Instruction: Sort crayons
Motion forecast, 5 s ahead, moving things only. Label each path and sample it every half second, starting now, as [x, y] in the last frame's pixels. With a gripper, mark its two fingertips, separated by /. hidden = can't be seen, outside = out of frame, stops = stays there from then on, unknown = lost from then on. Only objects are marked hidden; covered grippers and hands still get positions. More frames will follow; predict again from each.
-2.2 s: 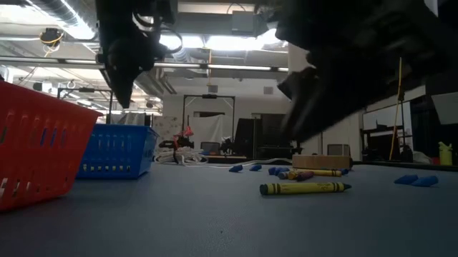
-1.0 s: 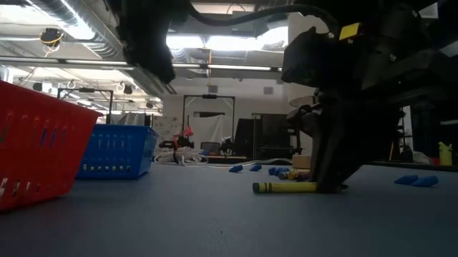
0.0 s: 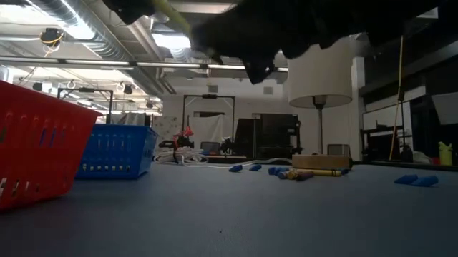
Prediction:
green crayon with yellow-green wrapper: [183, 26] [182, 1] hidden hidden hidden hidden hidden [24, 66] hidden hidden hidden
robot's left gripper: [153, 10]/outside outside outside outside outside outside [2, 65]/[1, 64] [30, 69]/[28, 68] [50, 71]/[48, 67] [71, 65]/[70, 60] [71, 65]/[70, 60]
robot's right gripper: [191, 35]/[191, 37] outside outside outside outside [182, 8]/[182, 22] [214, 92]/[211, 96] [214, 92]/[211, 96] [277, 94]/[267, 93] [307, 145]/[303, 142] [311, 158]/[308, 156]

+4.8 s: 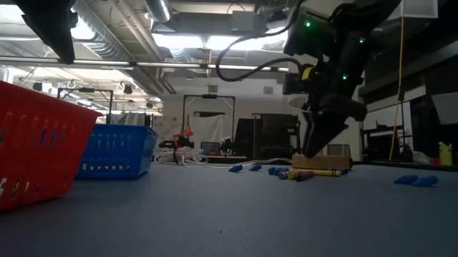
yellow crayon: [318, 172] [318, 172] [319, 172] [320, 173] [301, 155] [269, 126] [203, 66] [159, 61] [145, 69] [136, 73] hidden
robot's left gripper: [71, 65]/[70, 60] [71, 65]/[70, 60] [73, 64]/[72, 58] [86, 60]/[86, 53] [130, 36]/[129, 28] [136, 30]/[134, 21] [137, 28]/[136, 19] [140, 26]/[140, 17] stops
robot's right gripper: [306, 153]/[304, 150] [314, 168]/[311, 165] [321, 172]/[317, 170] [323, 172]/[322, 172] [313, 164]/[313, 164] [275, 124]/[275, 124] [209, 66]/[209, 68] [162, 57]/[162, 59] [132, 70]/[134, 72] [129, 67]/[138, 77] [175, 91]/[177, 102]

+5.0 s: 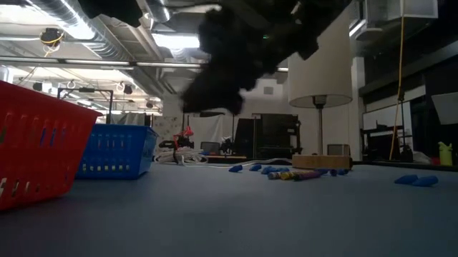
purple crayon: [308, 176] [308, 176] [308, 176] [310, 175] [308, 175] [300, 165] [254, 113] [208, 61] [172, 21] [173, 25] [174, 28]
robot's left gripper: [141, 26]/[140, 16] [141, 25]/[140, 16] [141, 25]/[140, 16] [141, 25]/[140, 16] [141, 25]/[140, 16] [141, 25]/[140, 16] [140, 25]/[139, 16] [142, 25]/[141, 16] [156, 18]/[157, 10] [174, 12]/[177, 3] [173, 13]/[175, 4]
robot's right gripper: [175, 91]/[177, 102] [302, 143]/[294, 145] [315, 169]/[306, 168] [319, 176]/[311, 174] [318, 176]/[317, 176] [307, 162]/[306, 162] [219, 102]/[219, 103] [172, 18]/[172, 19] [172, 18]/[172, 19] [172, 21]/[172, 22] [172, 24]/[172, 24]

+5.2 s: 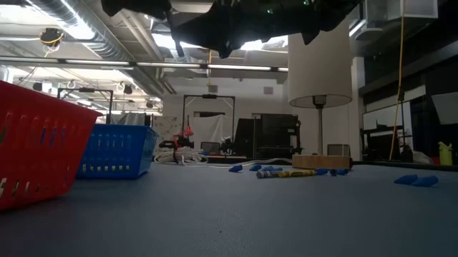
purple crayon: [174, 29] [174, 29] [174, 27] [170, 33] [152, 61] [127, 82] [110, 91] hidden hidden hidden hidden
robot's left gripper: [169, 17]/[171, 7] [170, 18]/[173, 9] [178, 14]/[180, 8] [179, 12]/[179, 11] [173, 36]/[174, 36] [124, 86]/[124, 86] [119, 89]/[119, 90] [120, 88]/[122, 90] [124, 88]/[126, 90] stops
robot's right gripper: [173, 28]/[173, 28] [173, 25]/[173, 26] [173, 24]/[173, 25] [173, 24]/[173, 25] [181, 50]/[181, 55] [222, 109]/[219, 112] [250, 132]/[244, 134] [283, 153]/[276, 150] [313, 167]/[303, 162] [319, 175]/[308, 171] [318, 175]/[315, 174]

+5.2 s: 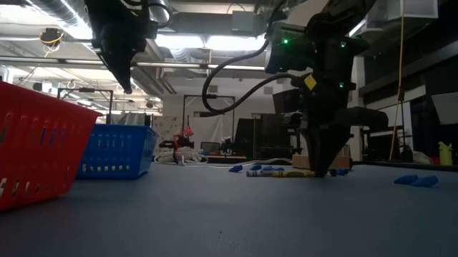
yellow crayon: [300, 174] [254, 128] [182, 73] [135, 58] hidden hidden hidden hidden hidden hidden hidden
gray crayon: [274, 173] [274, 173] [274, 173] [274, 173] [274, 173] [274, 173] [274, 173] [274, 173] [274, 173] [273, 173] [242, 148]
robot's left gripper: [127, 88]/[129, 90] [127, 88]/[129, 90] [131, 88]/[134, 89] [132, 88]/[135, 89] [133, 87]/[135, 89] [133, 87]/[135, 89] [135, 87]/[138, 88] [135, 87]/[138, 88] [135, 87]/[138, 88] [135, 87]/[138, 88] [131, 89]/[133, 89]
robot's right gripper: [317, 175]/[316, 174] [298, 149]/[297, 149] [186, 61]/[186, 61] [138, 72]/[139, 73] [135, 74]/[139, 82] [153, 91]/[156, 99] [241, 154]/[238, 152] [255, 166]/[250, 162] [258, 170]/[256, 169] [257, 172]/[257, 172] [229, 143]/[229, 143]

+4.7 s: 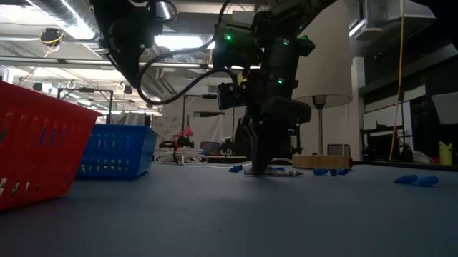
gray crayon: [273, 173] [222, 132] [159, 72] [109, 56] [60, 39] [20, 26] hidden hidden hidden hidden hidden
robot's left gripper: [137, 87]/[139, 88] [120, 81]/[120, 79] [74, 33]/[70, 23] [57, 3]/outside [57, 4]/outside [57, 4]/outside [87, 1]/outside outside outside outside outside
robot's right gripper: [256, 169]/[255, 169] [205, 122]/[205, 122] [139, 49]/[139, 50] outside outside outside outside outside outside outside outside

